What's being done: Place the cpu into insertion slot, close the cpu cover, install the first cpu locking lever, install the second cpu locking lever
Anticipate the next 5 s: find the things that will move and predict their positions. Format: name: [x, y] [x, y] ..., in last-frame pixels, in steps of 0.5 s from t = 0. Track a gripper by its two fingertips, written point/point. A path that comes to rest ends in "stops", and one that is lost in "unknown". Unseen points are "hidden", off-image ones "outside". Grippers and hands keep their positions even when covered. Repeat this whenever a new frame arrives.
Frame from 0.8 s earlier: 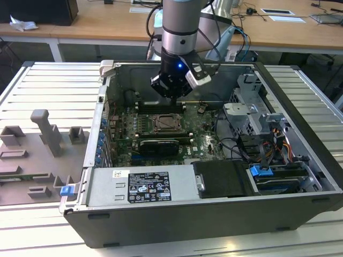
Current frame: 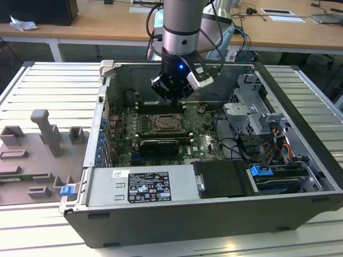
gripper: [174, 109]/[173, 109] [174, 110]/[174, 110] [174, 112]/[174, 112] [174, 116]/[174, 116] [174, 119]/[174, 119] [174, 122]/[174, 122] [173, 125]/[173, 125] [167, 127]/[166, 127] [163, 130]/[163, 130] [162, 131]/[162, 131] [159, 132]/[158, 132]

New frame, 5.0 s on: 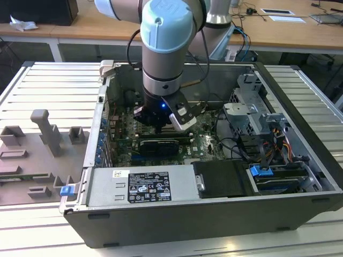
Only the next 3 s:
gripper: [159, 132]/[158, 132] [155, 133]/[155, 133] [154, 133]/[154, 133] [154, 133]/[154, 133] [153, 133]/[152, 133] [152, 130]/[152, 130] [153, 128]/[152, 128]

